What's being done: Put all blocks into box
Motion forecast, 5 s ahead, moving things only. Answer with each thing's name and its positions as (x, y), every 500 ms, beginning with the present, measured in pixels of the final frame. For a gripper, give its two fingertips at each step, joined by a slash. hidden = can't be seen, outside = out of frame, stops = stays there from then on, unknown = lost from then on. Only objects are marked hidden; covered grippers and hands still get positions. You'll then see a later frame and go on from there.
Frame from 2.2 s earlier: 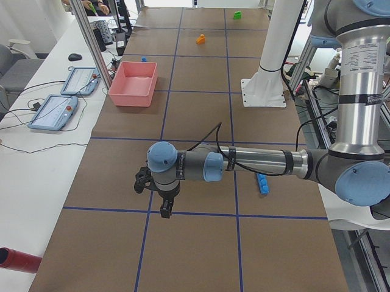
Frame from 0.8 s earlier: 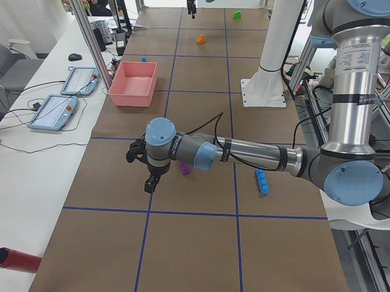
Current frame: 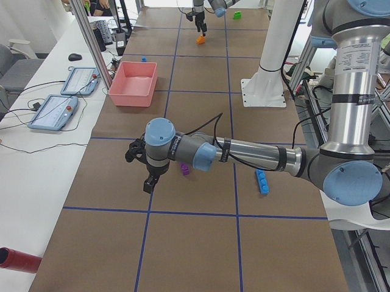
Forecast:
orange block: (200, 40) (200, 40) (199, 40) (193, 33) (187, 26) (180, 21) (168, 26) (157, 32) (152, 39) (148, 46) (143, 55)
robot's left gripper: (151, 190)/(162, 171) (152, 190)/(162, 172) (152, 190)/(162, 172) (152, 189)/(163, 170) (159, 176)/(171, 161) (167, 167)/(181, 155) (174, 166)/(188, 156) (177, 167)/(191, 157) (175, 169)/(189, 159) (178, 171)/(192, 161) (180, 172)/(191, 165)
robot's right gripper: (204, 38)/(199, 34) (206, 41)/(201, 37) (204, 43)/(201, 41) (200, 37)/(199, 35) (193, 27)/(192, 25) (183, 23)/(183, 21) (169, 28)/(171, 27) (158, 34)/(161, 33) (153, 42)/(155, 41) (149, 50)/(151, 49) (145, 56)/(147, 54)

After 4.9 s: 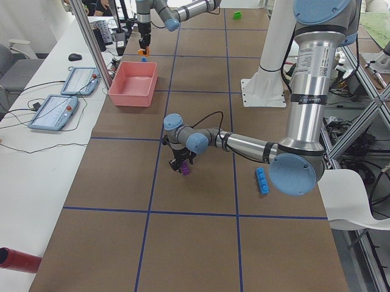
orange block: (144, 52) (141, 68) (137, 82) (132, 83) stops
purple block: (184, 167) (186, 163) (187, 157) (181, 128) (161, 99) (142, 72) (133, 66) (131, 66) (130, 66) (128, 67) (125, 73)
robot's left gripper: (180, 172)/(192, 164) (184, 171)/(189, 167) (184, 163)/(189, 159) (178, 133)/(182, 128) (166, 96)/(166, 91) (149, 77)/(149, 72) (140, 70)/(139, 66) (136, 69)/(135, 65) (136, 69)/(135, 65) (135, 71)/(135, 66) (130, 74)/(130, 70)
robot's right gripper: (146, 55)/(147, 53) (142, 59)/(144, 57) (137, 57)/(141, 52) (139, 46)/(142, 40) (153, 42)/(152, 35) (151, 48)/(150, 40) (148, 58)/(148, 51) (148, 63)/(149, 56) (148, 65)/(148, 58) (147, 65)/(147, 61) (140, 57)/(140, 55)

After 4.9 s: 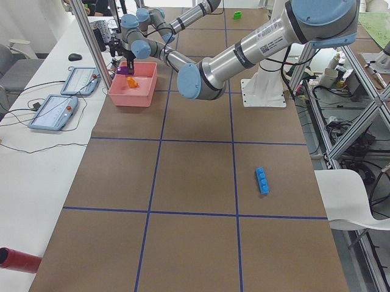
purple block: (124, 71) (127, 84) (128, 92) stops
robot's left gripper: (131, 74)/(130, 70) (132, 77)/(132, 69) (137, 76)/(139, 65) (158, 99)/(165, 88) (183, 128)/(193, 116) (205, 152)/(218, 141) (221, 166)/(236, 156) (239, 172)/(253, 163) (251, 172)/(264, 164) (256, 176)/(269, 168) (260, 180)/(274, 172)
robot's right gripper: (142, 59)/(142, 56) (135, 51)/(135, 49) (133, 51)/(134, 49) (135, 62)/(136, 59) (135, 69)/(137, 66) (131, 67)/(136, 61) (128, 61)/(134, 56) (131, 53)/(136, 48) (146, 40)/(149, 32) (166, 28)/(166, 20) (178, 23)/(177, 14)

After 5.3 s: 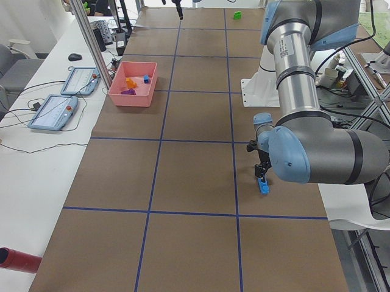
long blue block: (262, 181) (267, 180) (271, 179) (271, 170) (270, 160) (265, 141) (235, 117) (204, 93) (180, 75) (166, 66) (155, 65)
robot's left gripper: (263, 182)/(276, 174) (264, 184)/(276, 176) (265, 183)/(275, 176) (268, 177)/(272, 174) (269, 161)/(272, 157) (263, 144)/(265, 139) (239, 131)/(241, 126) (201, 99)/(202, 94) (174, 74)/(174, 68) (164, 69)/(165, 64) (149, 62)/(149, 57)
robot's right gripper: (182, 21)/(180, 13) (183, 20)/(181, 12) (183, 19)/(181, 12) (183, 19)/(180, 11) (185, 13)/(182, 5) (198, 6)/(194, 0) (215, 10)/(210, 5) (225, 14)/(221, 9) (230, 17)/(226, 13) (236, 18)/(232, 14) (237, 18)/(234, 15)

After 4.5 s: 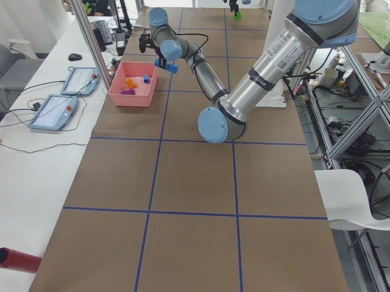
long blue block: (166, 66) (155, 65) (144, 65) (132, 65) (135, 72) (138, 79) (141, 86) stops
green block: (237, 15) (235, 14) (233, 12) (230, 10) (212, 10) (193, 10) (175, 10) (160, 31) (149, 48) (144, 61) (140, 70)
robot's left gripper: (164, 69)/(165, 64) (149, 62)/(149, 57) (135, 62)/(135, 57) (131, 68)/(131, 63) (137, 73)/(138, 62) (136, 73)/(136, 60) (140, 91)/(142, 78) (146, 120)/(151, 107) (153, 149)/(161, 136) (157, 164)/(165, 152) (157, 173)/(168, 162)
robot's right gripper: (236, 18)/(232, 14) (237, 18)/(234, 15) (234, 17)/(232, 16) (229, 13)/(227, 11) (210, 2)/(209, 0) outside (172, 10)/(172, 8) (157, 29)/(158, 27) (143, 49)/(144, 47) (137, 60)/(139, 58) (133, 61)/(136, 57)

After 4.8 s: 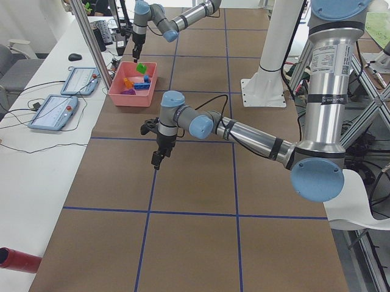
green block: (141, 68) (138, 72) (135, 76) (133, 79) stops
robot's left gripper: (157, 169)/(167, 157) (157, 178)/(167, 166) (157, 183)/(166, 169) (163, 190)/(170, 173) (175, 208)/(182, 189) (187, 228)/(192, 206) (192, 219)/(194, 197) (185, 210)/(188, 188) (180, 209)/(183, 187) (172, 208)/(176, 187) (171, 209)/(176, 188)
robot's right gripper: (136, 63)/(138, 60) (131, 52)/(135, 47) (139, 26)/(140, 21) (161, 13)/(159, 9) (184, 12)/(182, 8) (198, 11)/(196, 6) (204, 8)/(203, 4) (201, 6)/(201, 3) stops

